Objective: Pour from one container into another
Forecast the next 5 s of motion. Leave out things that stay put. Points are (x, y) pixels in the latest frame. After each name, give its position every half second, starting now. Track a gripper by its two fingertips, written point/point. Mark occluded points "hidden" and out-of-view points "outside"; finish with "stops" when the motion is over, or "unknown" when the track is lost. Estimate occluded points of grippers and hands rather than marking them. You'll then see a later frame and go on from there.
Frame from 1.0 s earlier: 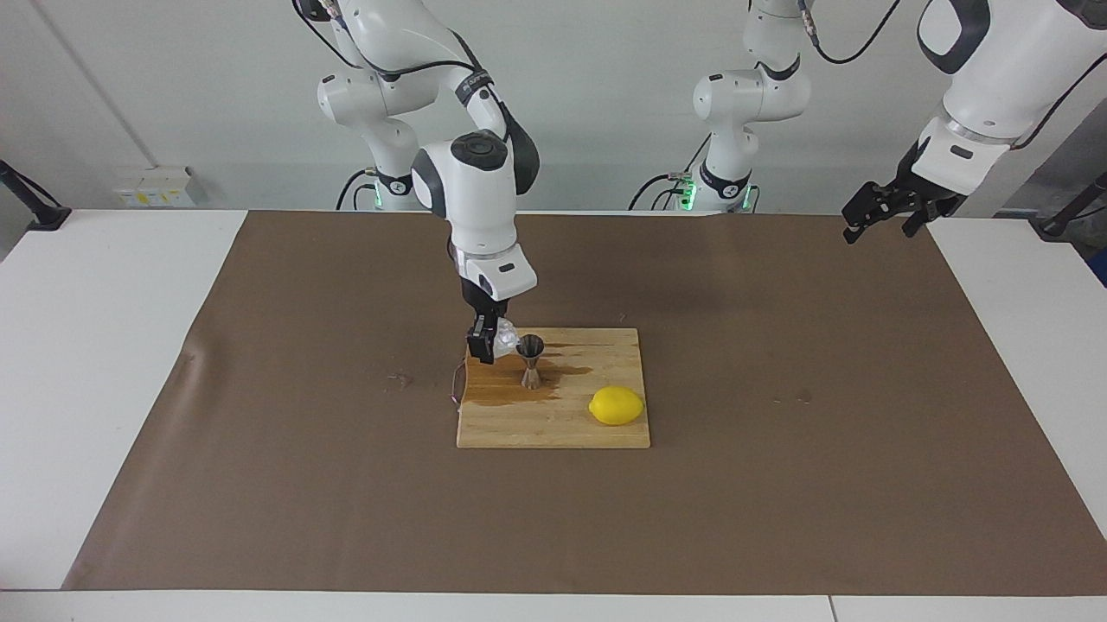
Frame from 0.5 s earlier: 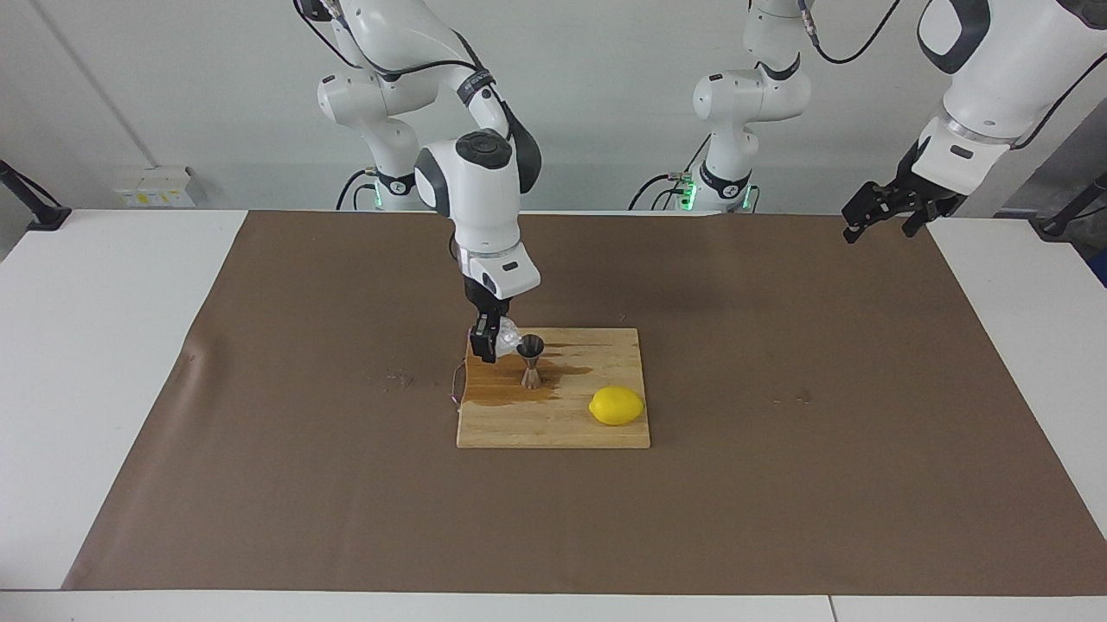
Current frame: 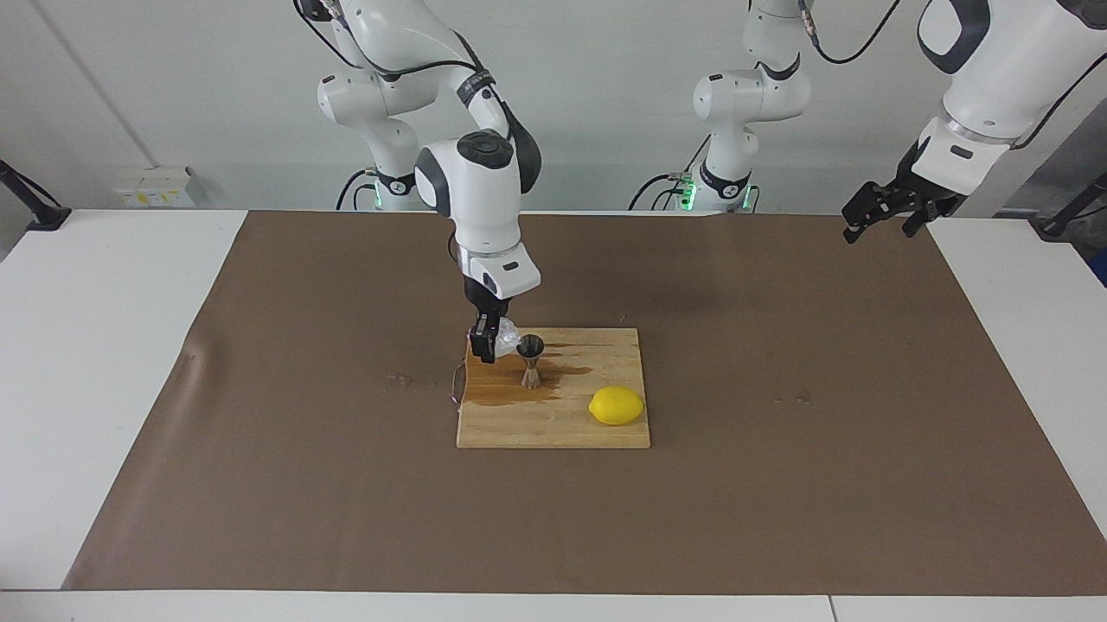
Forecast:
small clear cup: (507, 337) (508, 336) (509, 335) (513, 338) (504, 341) (468, 348) (426, 356) (396, 362) (391, 367) stops
robot's right gripper: (488, 362)/(495, 343) (490, 362)/(497, 342) (492, 361)/(498, 342) (502, 363)/(507, 343) (495, 369)/(500, 347) (473, 378)/(479, 356) (425, 386)/(432, 364) (395, 386)/(402, 364) (399, 390)/(404, 369) (388, 398)/(401, 359) (382, 378)/(404, 336)

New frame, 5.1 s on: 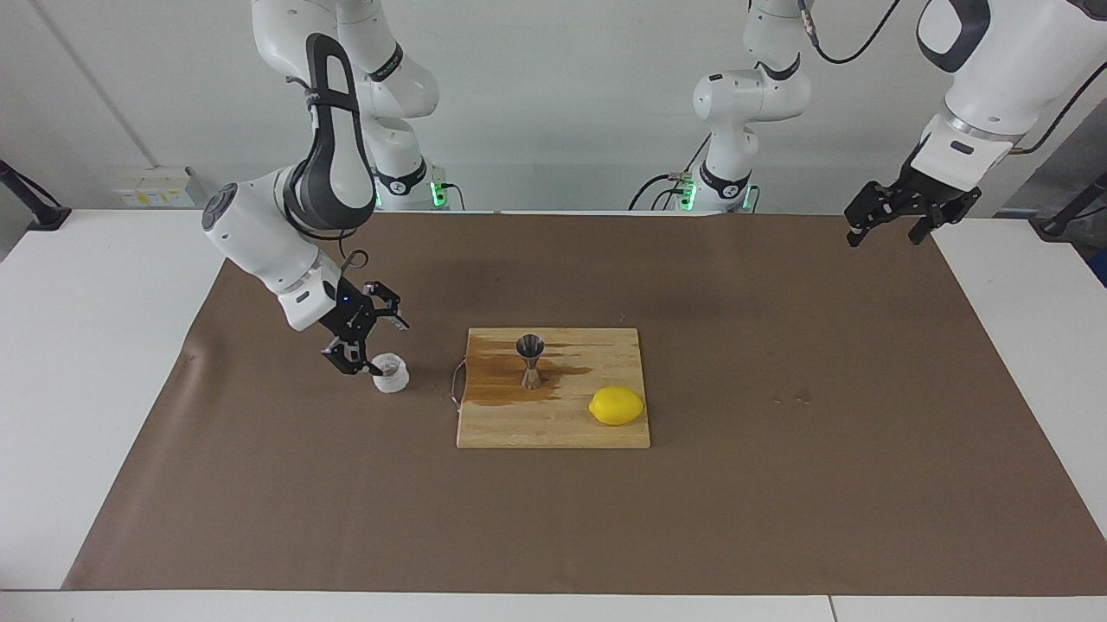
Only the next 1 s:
robot's right gripper: (380, 373)/(404, 331) (357, 364)/(396, 330) (328, 332)/(378, 316)

